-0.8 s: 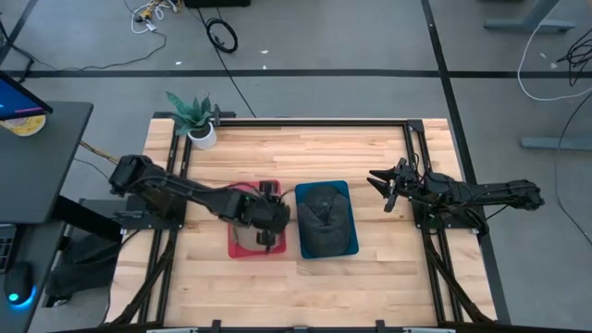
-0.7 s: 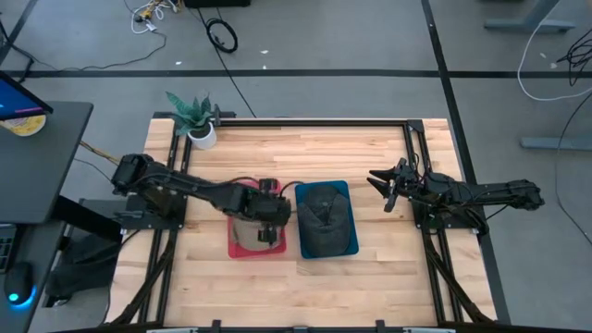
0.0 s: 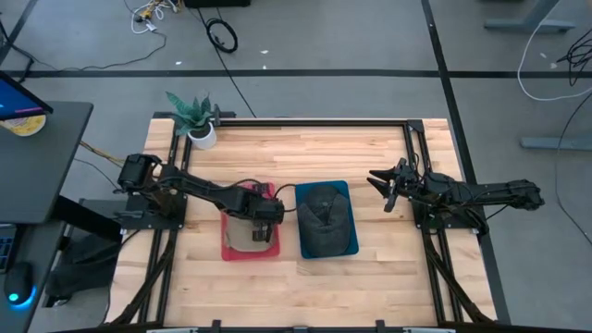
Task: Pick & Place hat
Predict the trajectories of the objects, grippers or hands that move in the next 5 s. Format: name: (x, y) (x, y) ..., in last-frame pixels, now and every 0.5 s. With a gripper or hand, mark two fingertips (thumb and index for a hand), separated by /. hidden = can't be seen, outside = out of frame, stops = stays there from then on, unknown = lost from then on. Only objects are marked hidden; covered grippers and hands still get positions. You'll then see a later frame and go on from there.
robot's left gripper: (271, 212)/(271, 217) (278, 212)/(278, 218) (285, 211)/(285, 217) (289, 212)/(289, 218) (278, 206)/(278, 212) (249, 198)/(249, 204) (231, 192)/(231, 198) (228, 196)/(227, 202) (230, 204)/(229, 210) stops

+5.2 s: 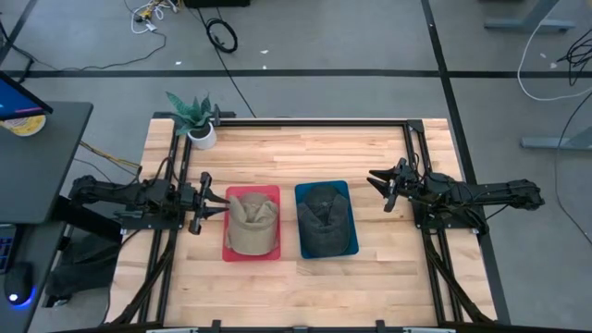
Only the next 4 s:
human hand: outside outside outside outside (0, 316)/(10, 292) (0, 308)/(9, 284) (0, 297)/(8, 273) stops

